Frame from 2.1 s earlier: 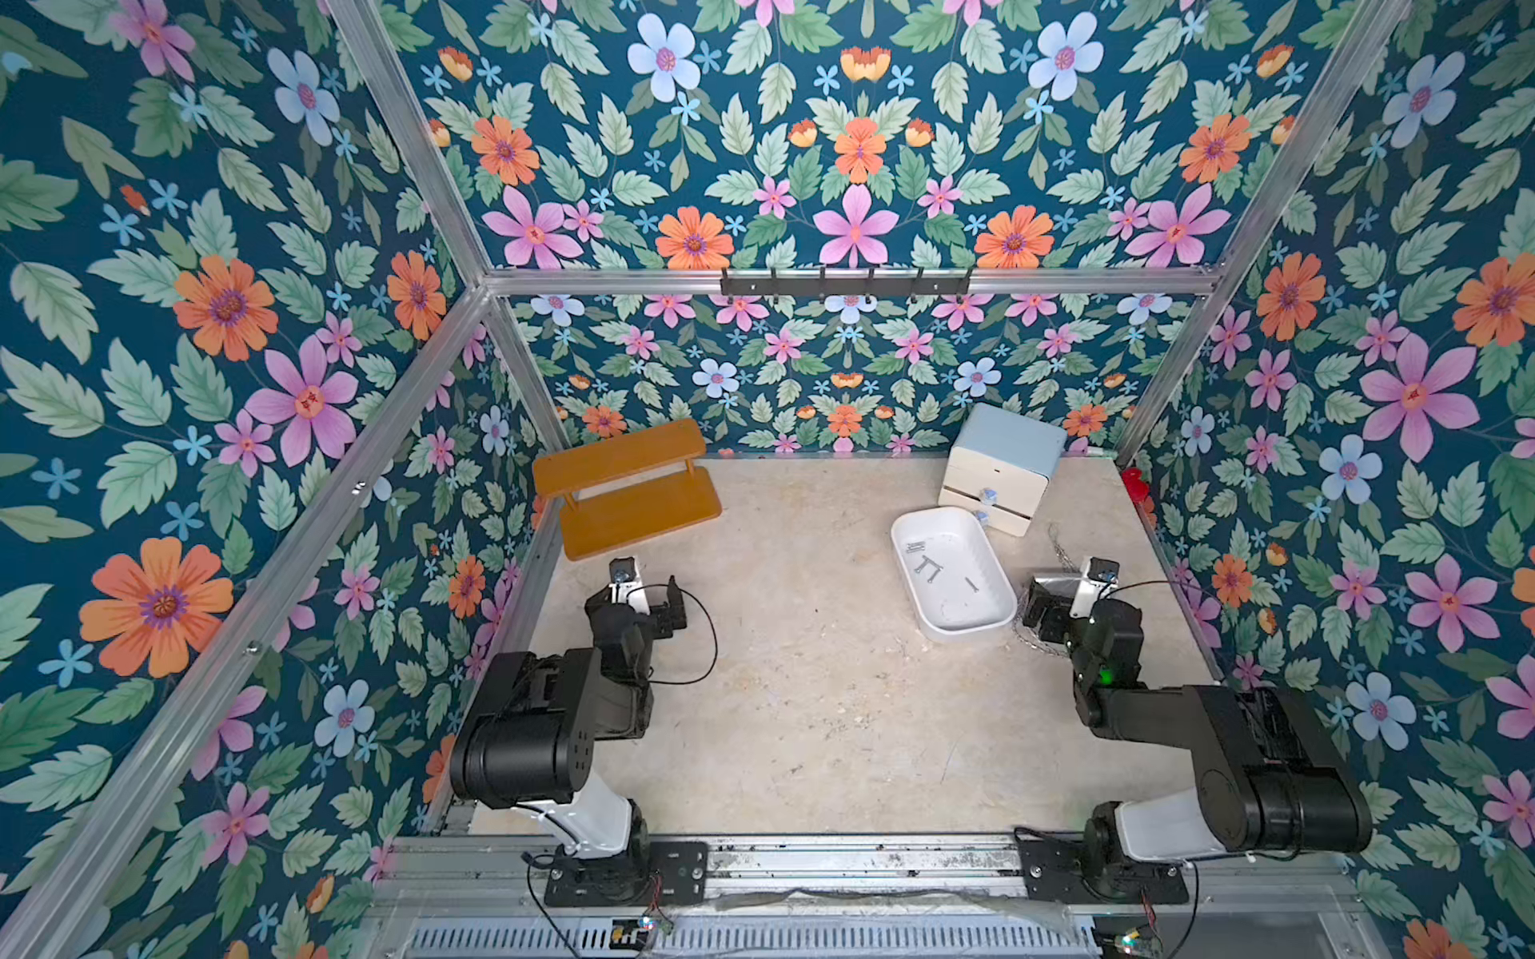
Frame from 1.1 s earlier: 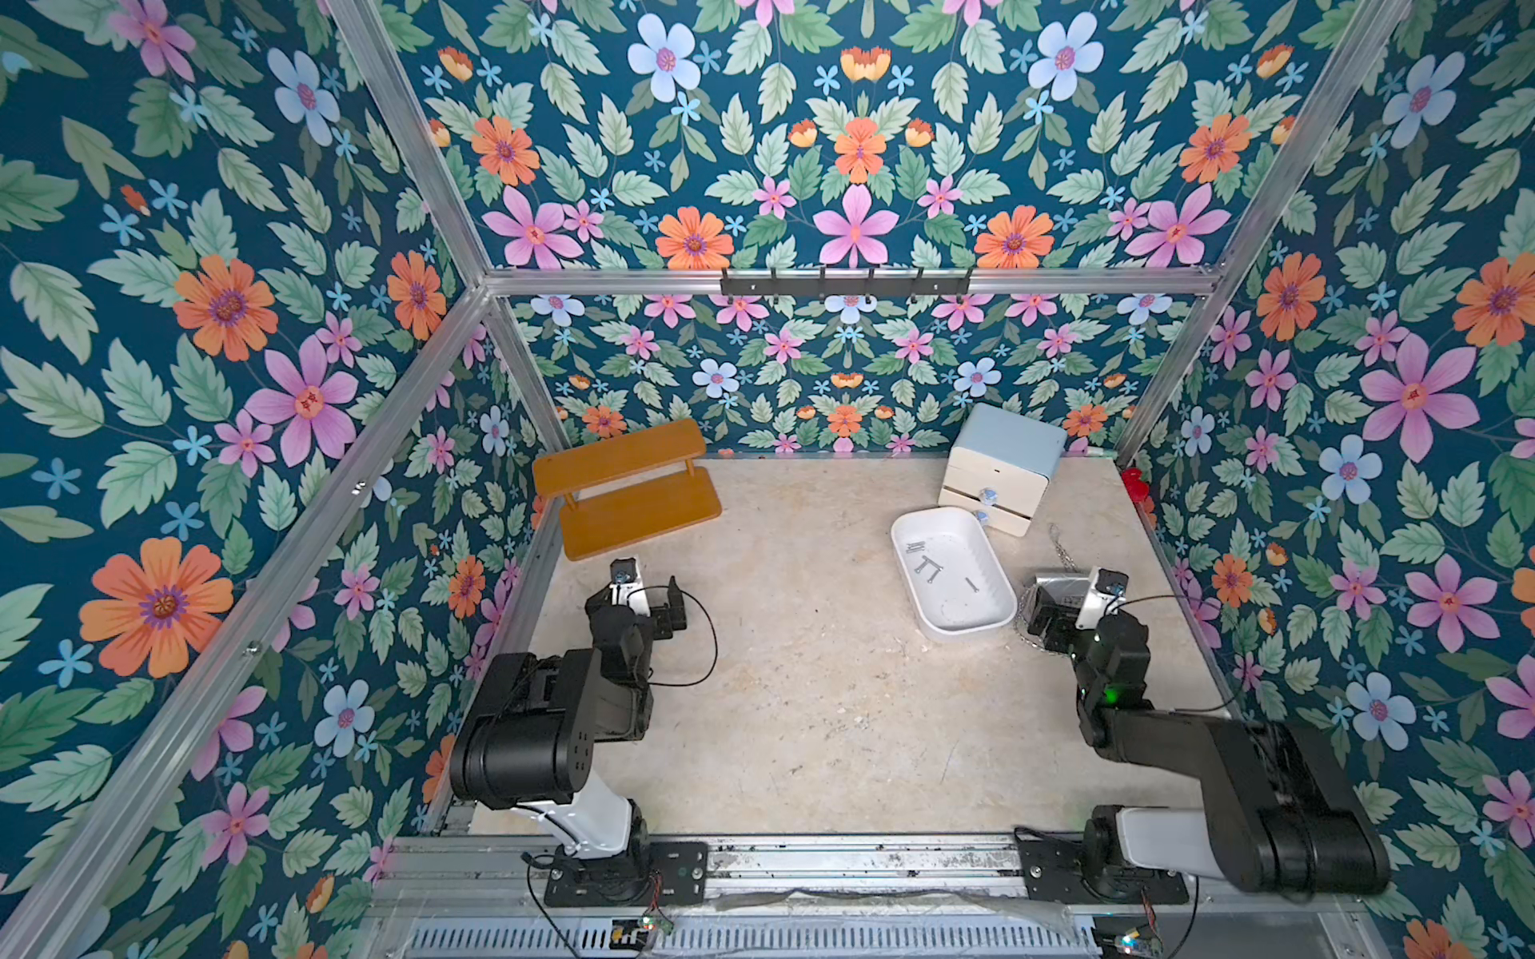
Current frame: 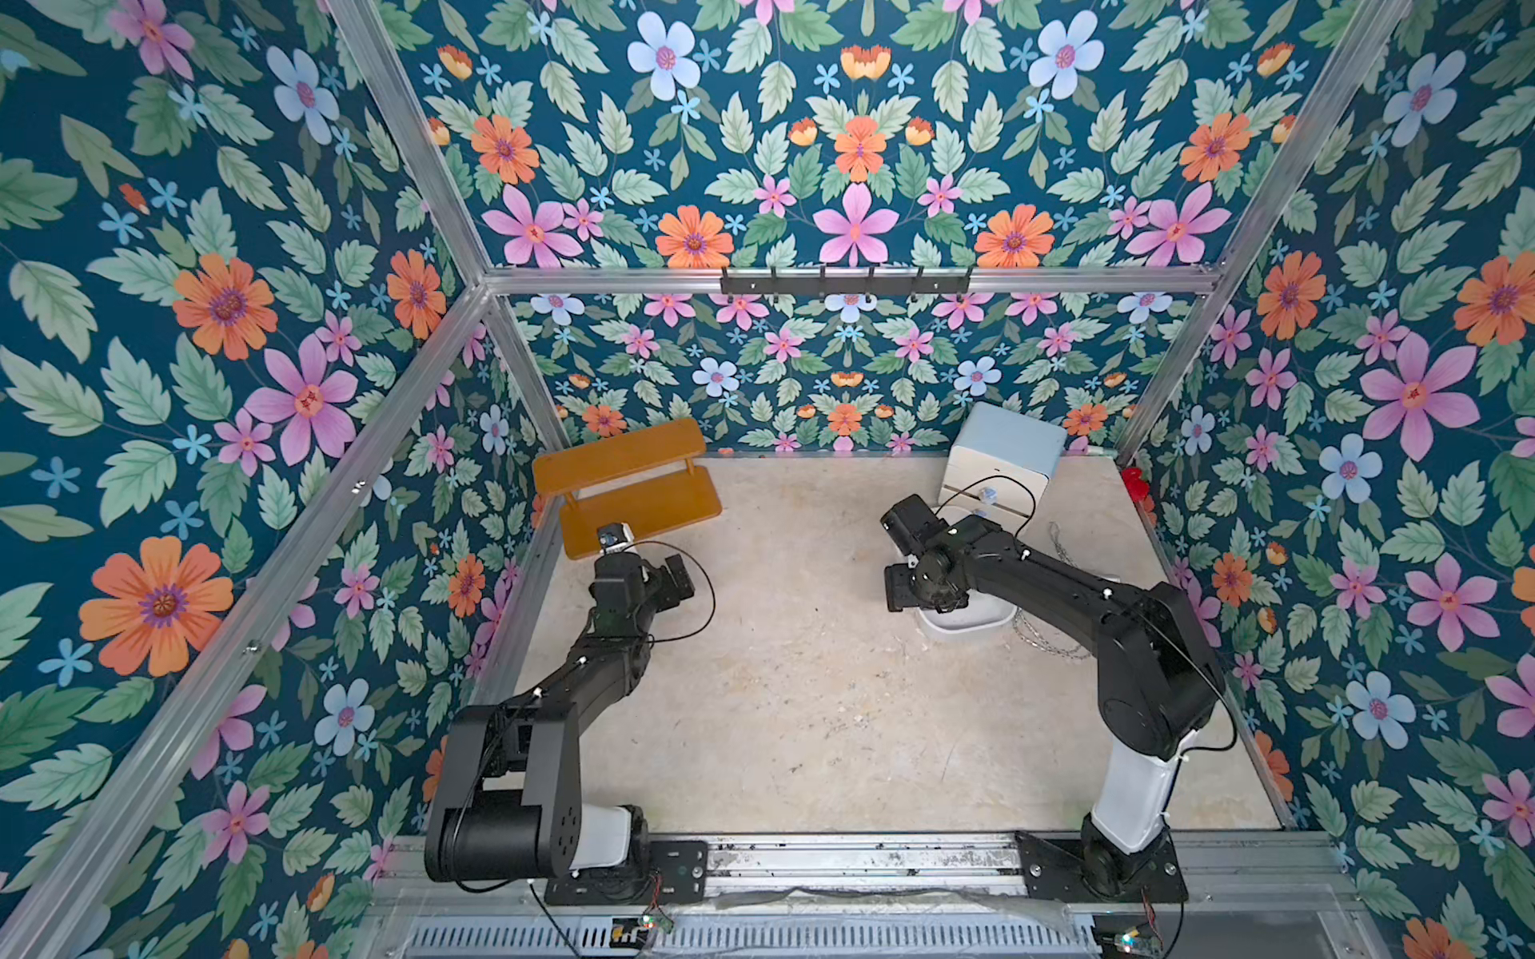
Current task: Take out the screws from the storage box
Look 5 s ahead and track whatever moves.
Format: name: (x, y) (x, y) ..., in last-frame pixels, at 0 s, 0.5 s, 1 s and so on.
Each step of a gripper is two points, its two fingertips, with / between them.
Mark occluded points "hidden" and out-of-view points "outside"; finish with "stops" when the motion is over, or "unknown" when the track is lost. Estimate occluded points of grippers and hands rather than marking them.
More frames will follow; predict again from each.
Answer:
white plastic storage box: (952, 573) (957, 571) (947, 585) (895, 591) (879, 592) stops
small grey screw: hidden hidden (969, 604) (923, 610) (908, 610) stops
left gripper: (624, 568)/(662, 561) (624, 573)/(662, 566) (624, 573)/(662, 566) (624, 573)/(662, 566) (628, 574)/(667, 569) (634, 575)/(673, 572) (641, 571)/(680, 569) (643, 568)/(681, 566) (644, 566)/(682, 564) (647, 562)/(685, 560) (701, 555)/(736, 561)
right gripper: (909, 590)/(931, 587) (914, 592)/(923, 590) (902, 598)/(911, 596) (844, 605)/(853, 603) (843, 591)/(858, 590) (860, 572)/(881, 572) (866, 573)/(885, 573) (873, 574)/(885, 574) (881, 569)/(888, 569) (894, 552)/(902, 552) (956, 595)/(964, 595)

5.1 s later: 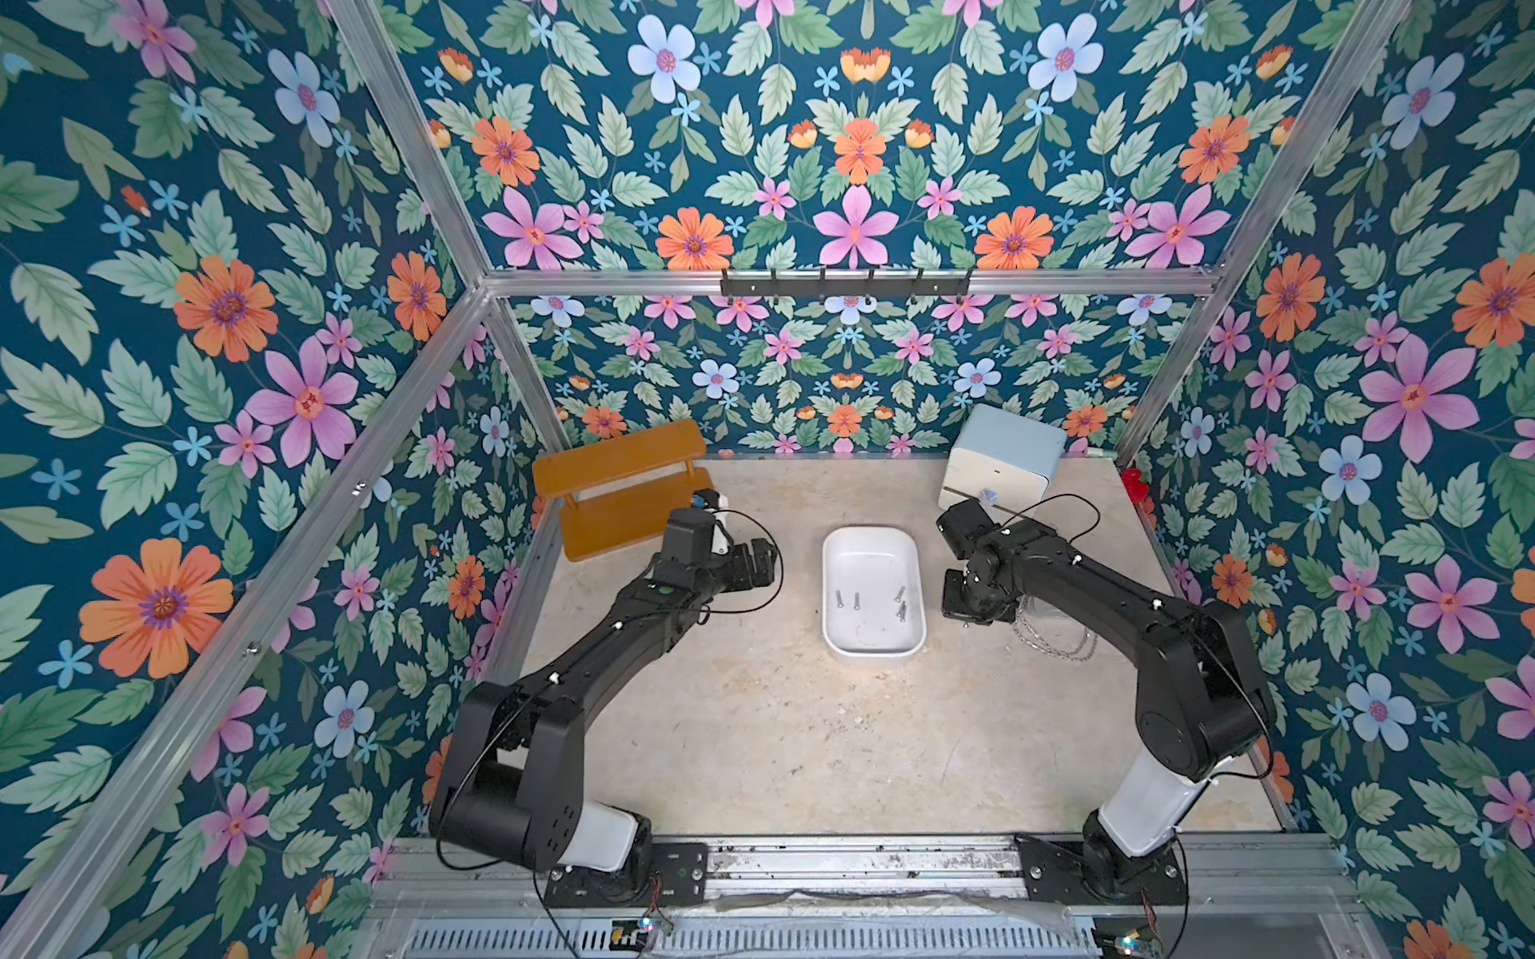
small grey screw: (899, 595) (899, 595) (899, 595) (899, 595) hidden hidden hidden hidden (862, 619) (851, 609) hidden
small grey screw: (856, 597) (856, 597) (856, 597) (856, 597) (856, 597) (856, 597) (856, 597) (850, 608) (835, 624) stops
left gripper: (715, 554)/(748, 561) (813, 559)/(842, 571) (844, 575)/(864, 585) (859, 585)/(877, 595) (868, 590)/(885, 599) (874, 590)/(889, 599) (882, 591)/(893, 598) (882, 583)/(889, 587) (835, 566)/(842, 570) (760, 580)/(768, 583) (740, 613)/(748, 615)
right gripper: (971, 607)/(979, 607) (969, 631)/(976, 633) (975, 615)/(992, 620) (985, 608)/(1002, 612) (989, 610)/(1006, 615) (991, 612)/(1007, 617) (991, 614)/(1007, 619) (991, 613)/(1007, 618) (968, 600)/(986, 603) (905, 586)/(924, 583) (854, 600)/(870, 592)

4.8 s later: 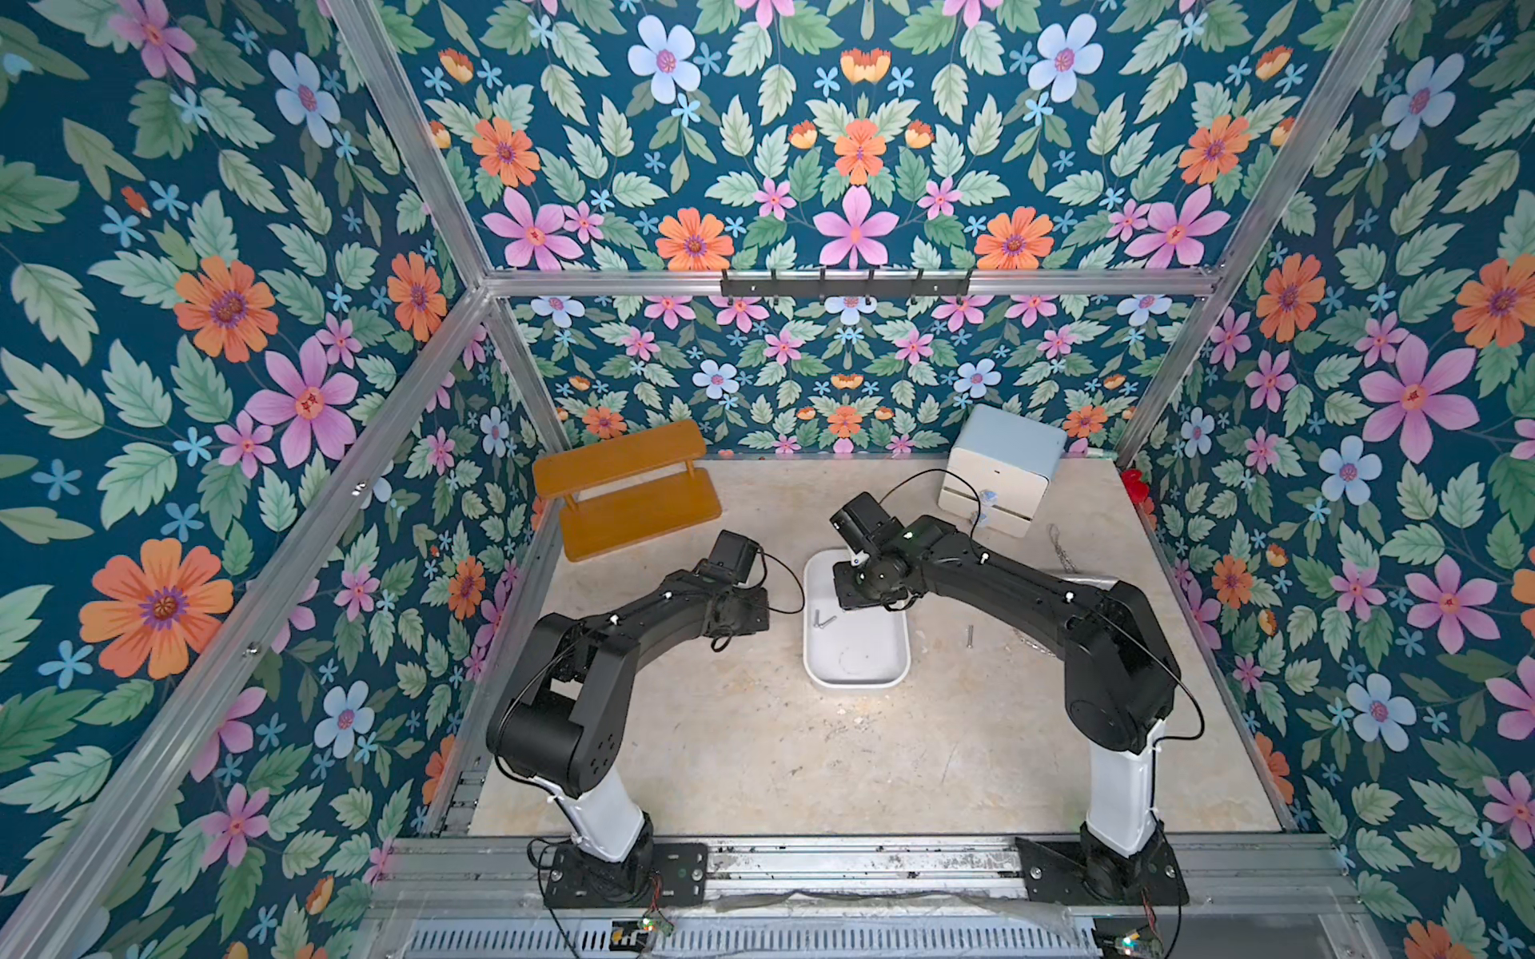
left gripper: (736, 614)/(744, 616) (748, 611)/(756, 614) (739, 608)/(756, 613) (727, 592)/(746, 597) (727, 592)/(746, 597) (727, 592)/(746, 597) (728, 588)/(747, 593) (743, 573)/(762, 578) (777, 573)/(797, 578) stops
right gripper: (854, 597)/(871, 590) (854, 607)/(868, 597) (847, 613)/(861, 603) (849, 619)/(861, 609) (849, 616)/(856, 611) (850, 614)/(857, 610) (872, 606)/(879, 602) (943, 601)/(950, 599) (962, 625)/(969, 625) (959, 623)/(974, 623) (952, 590)/(968, 588)

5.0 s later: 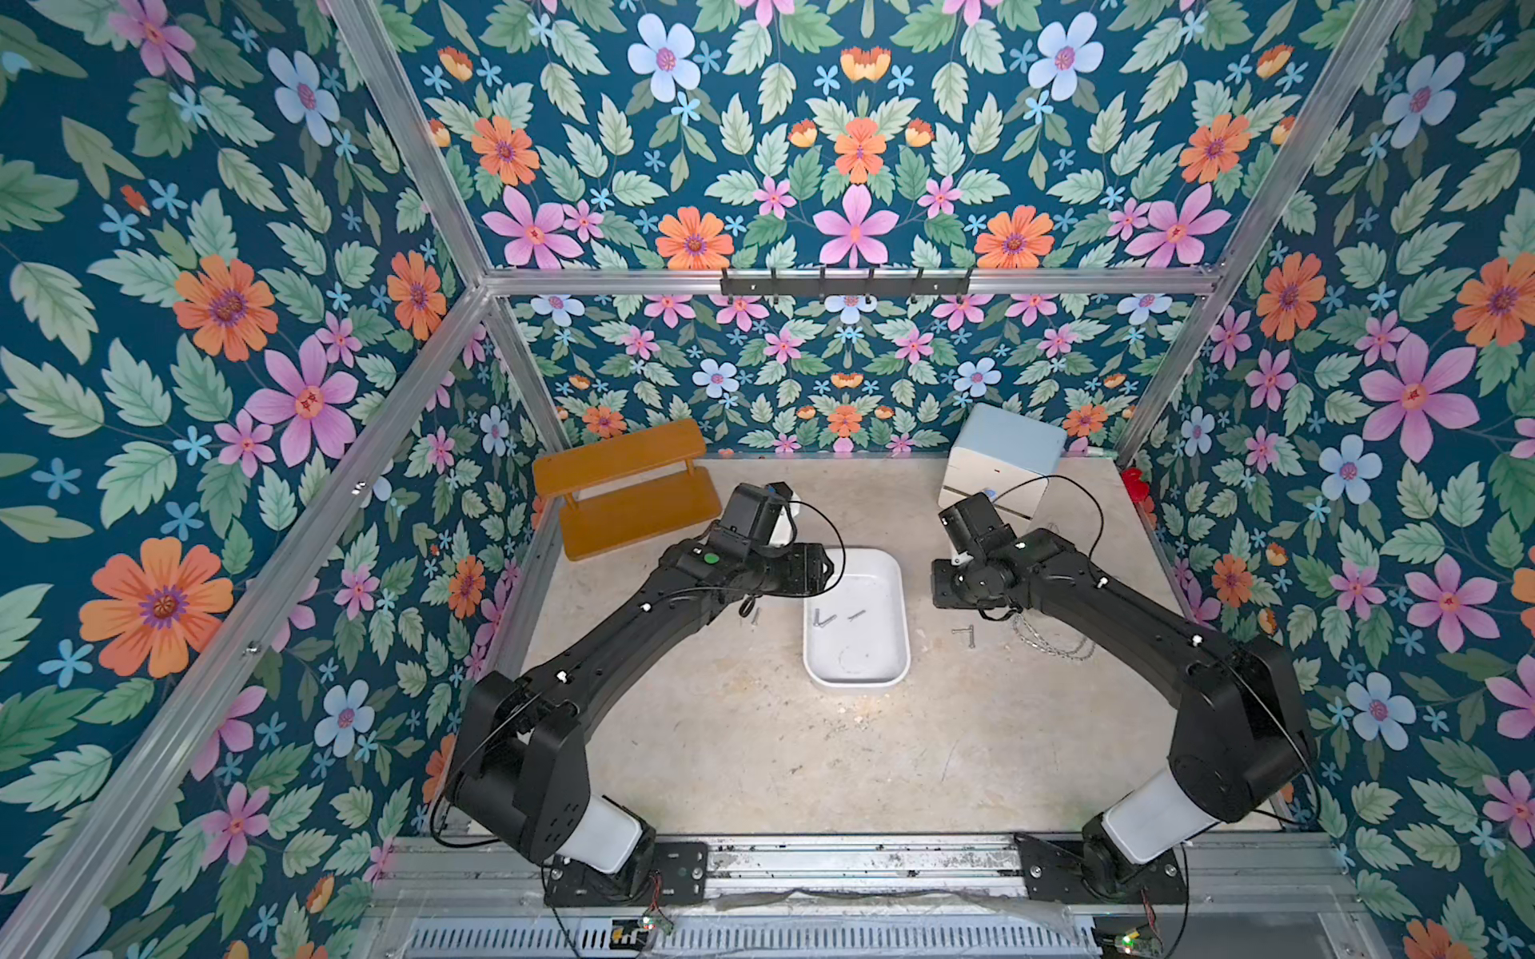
small grey screw: (971, 638) (979, 633) hidden hidden hidden hidden hidden (971, 604) stops
small grey screw: (959, 631) (964, 616) hidden (1003, 623) (1003, 623) hidden hidden hidden hidden hidden (1003, 623)
small grey screw: (828, 621) (828, 621) (828, 621) (830, 619) (832, 623) (833, 635) (834, 647) (830, 655) stops
right gripper: (957, 590)/(974, 587) (878, 599)/(892, 590) (856, 619)/(868, 607) (849, 614)/(861, 604) (854, 609)/(863, 602) (850, 603)/(861, 594) (846, 596)/(858, 587) (842, 589)/(853, 580) (841, 584)/(848, 579) (842, 578)/(849, 573) (884, 575)/(892, 571)

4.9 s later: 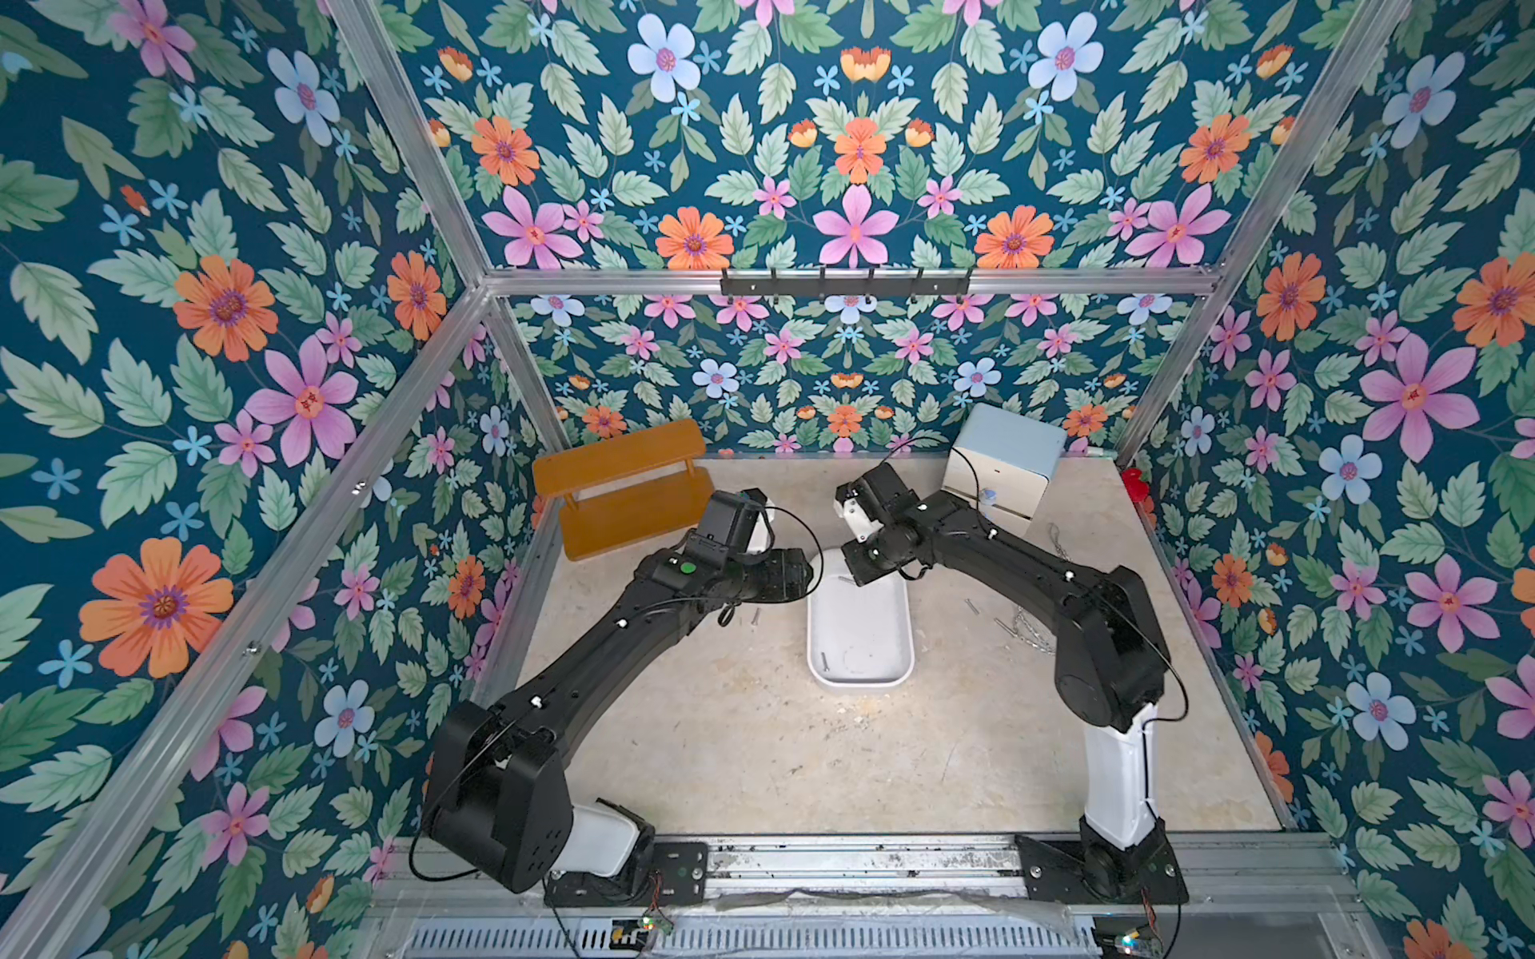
left gripper: (760, 575)/(779, 580) (770, 573)/(789, 578) (808, 556)/(828, 563) (825, 611)/(842, 623) (839, 626)/(851, 640) (826, 639)/(838, 654) (825, 643)/(837, 657) (820, 655)/(830, 664) (823, 657)/(828, 662) (823, 655)/(828, 659) (811, 610)/(815, 615)
right gripper: (863, 568)/(871, 563) (969, 604)/(976, 602) (986, 602)/(993, 599) (995, 614)/(1007, 611) (993, 602)/(1010, 599) (1000, 585)/(1017, 584) (1000, 575)/(1017, 575) (1000, 578)/(1017, 578) (1000, 578)/(1017, 578) (1003, 575)/(1019, 575) (970, 563)/(987, 560)

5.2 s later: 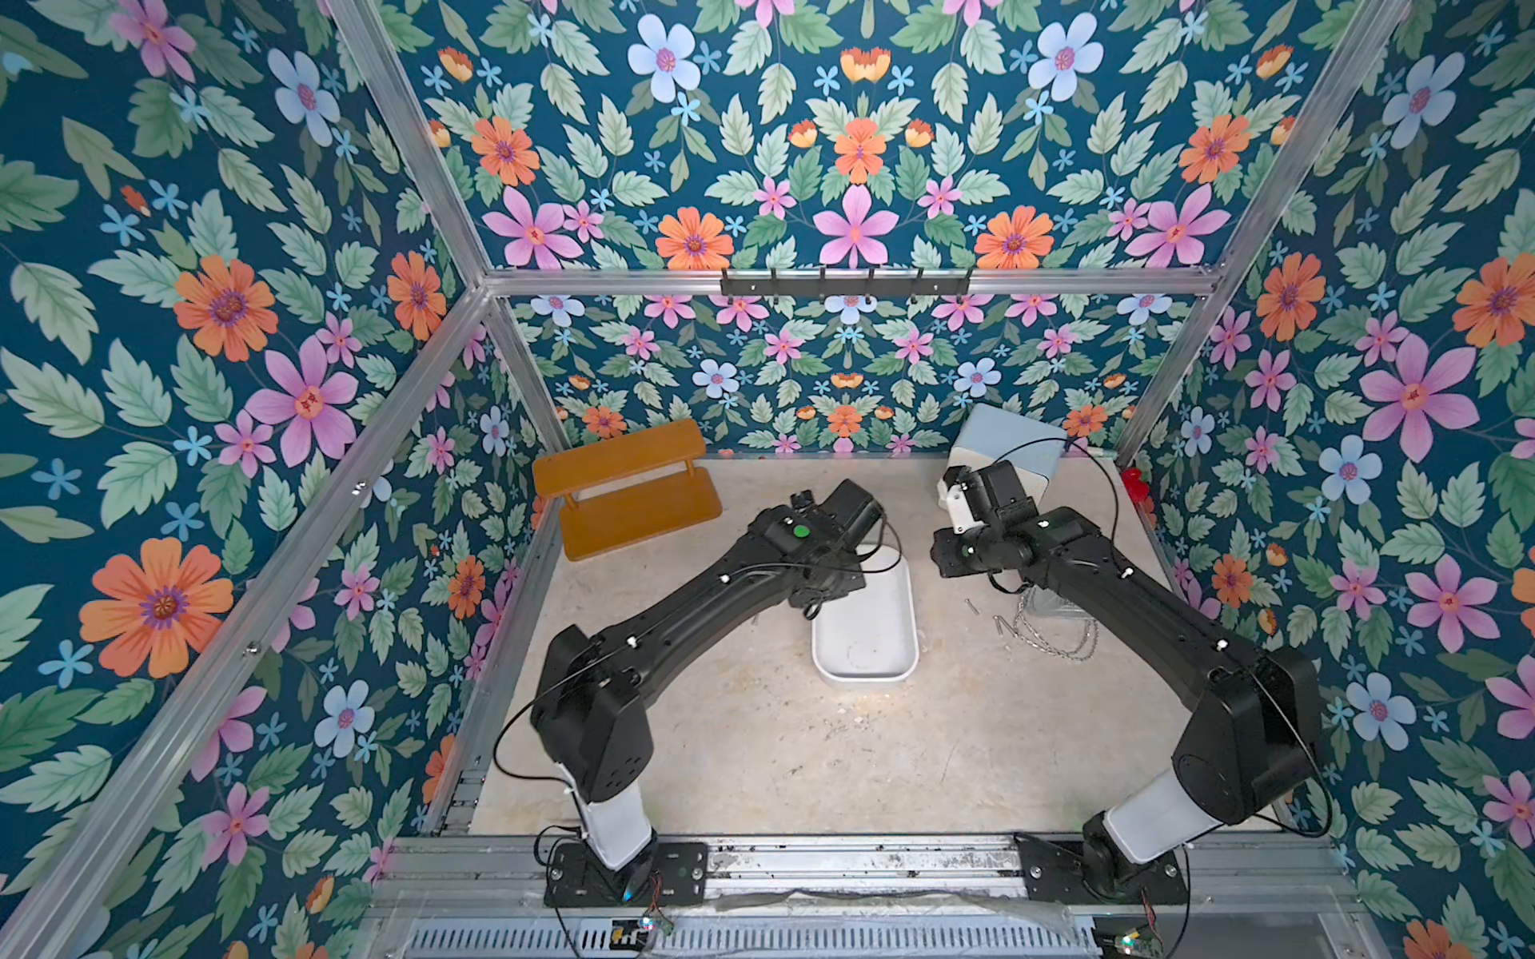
small grey screw: hidden (849, 578) (849, 578) hidden hidden hidden hidden hidden hidden hidden (969, 621)
left gripper: (806, 592)/(811, 597) (734, 650)/(739, 655) (743, 648)/(750, 655) (747, 632)/(758, 643) (738, 614)/(753, 626) (728, 611)/(743, 623) (729, 608)/(743, 620) (728, 598)/(742, 610) (713, 597)/(729, 607) (672, 607)/(694, 607) (628, 619)/(657, 607)
right gripper: (957, 559)/(974, 554) (878, 563)/(892, 556) (862, 571)/(876, 562) (853, 575)/(867, 566) (848, 578)/(859, 571) (851, 574)/(858, 569) (908, 565)/(915, 561) (972, 589)/(980, 586) (974, 618)/(984, 616) (1008, 625)/(1029, 626) (1065, 631)/(1096, 638)

